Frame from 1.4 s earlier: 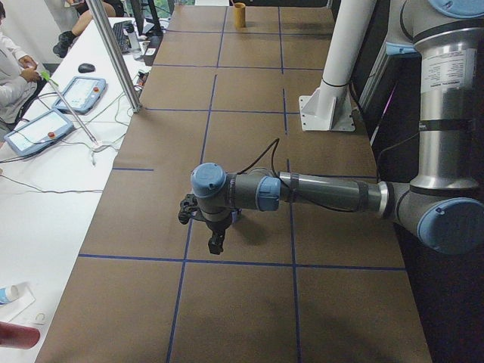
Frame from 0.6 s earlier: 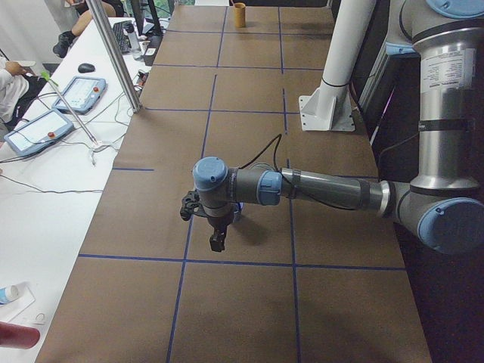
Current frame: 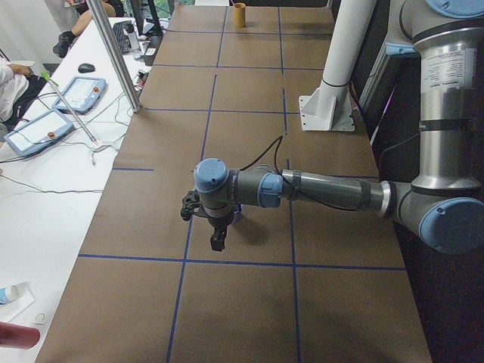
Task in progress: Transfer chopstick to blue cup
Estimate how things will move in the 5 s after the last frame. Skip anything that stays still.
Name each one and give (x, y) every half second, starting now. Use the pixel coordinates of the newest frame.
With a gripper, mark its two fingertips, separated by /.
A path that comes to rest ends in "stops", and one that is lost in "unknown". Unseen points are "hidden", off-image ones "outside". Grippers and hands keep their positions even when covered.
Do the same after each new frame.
blue cup: (233, 210) (233, 210) (233, 210) (232, 203) (226, 167) (224, 137) (230, 119) (236, 103) stops
robot's left gripper: (222, 247)/(229, 222) (227, 222)/(230, 200) (231, 222)/(232, 203) (232, 219)/(232, 210) (224, 154)/(224, 154) (238, 103)/(238, 102) (238, 102)/(238, 101) (238, 104)/(238, 102) (238, 107)/(234, 94) (234, 114)/(229, 100) (233, 114)/(228, 99)
robot's right gripper: (251, 3)/outside (250, 3)/outside (250, 4)/outside (250, 4)/outside (250, 4)/outside (249, 4)/outside (249, 3)/outside (249, 4)/outside (248, 3)/outside (239, 1)/outside (237, 4)/outside

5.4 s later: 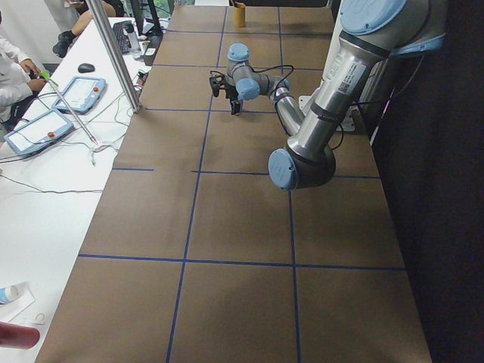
pink chopstick: hidden hidden hidden hidden hidden hidden hidden (233, 66) (232, 70) (231, 77) (230, 82)
robot's left gripper: (233, 114)/(228, 99) (234, 116)/(228, 101) (233, 116)/(228, 101) (234, 116)/(228, 101) (234, 117)/(229, 102) (232, 135)/(230, 119) (227, 158)/(226, 141) (226, 161)/(226, 144) stops
robot's right gripper: (236, 7)/(233, 1) (232, 5)/(231, 3) (231, 2)/(230, 2) outside outside outside (220, 12)/(220, 12) (224, 45)/(225, 45) (220, 55)/(221, 55) (222, 62)/(222, 62) (223, 65)/(224, 63)

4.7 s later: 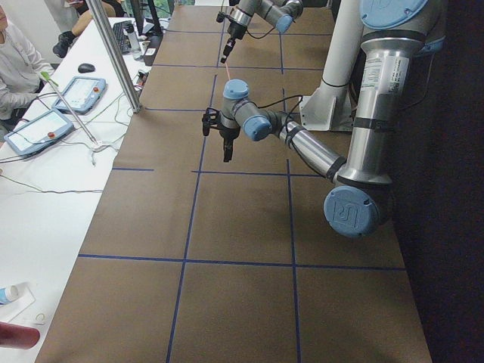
pink chopstick: (230, 79) (230, 84) (230, 89) stops
robot's left gripper: (226, 162)/(226, 145) (227, 163)/(227, 146) (228, 179)/(230, 162) (219, 214)/(226, 193) (218, 265)/(228, 238) (228, 259)/(230, 231) stops
robot's right gripper: (223, 65)/(223, 64) (222, 56)/(224, 54) (222, 23)/(224, 20) (229, 0)/outside outside (249, 2)/outside (248, 6)/(245, 0) stops

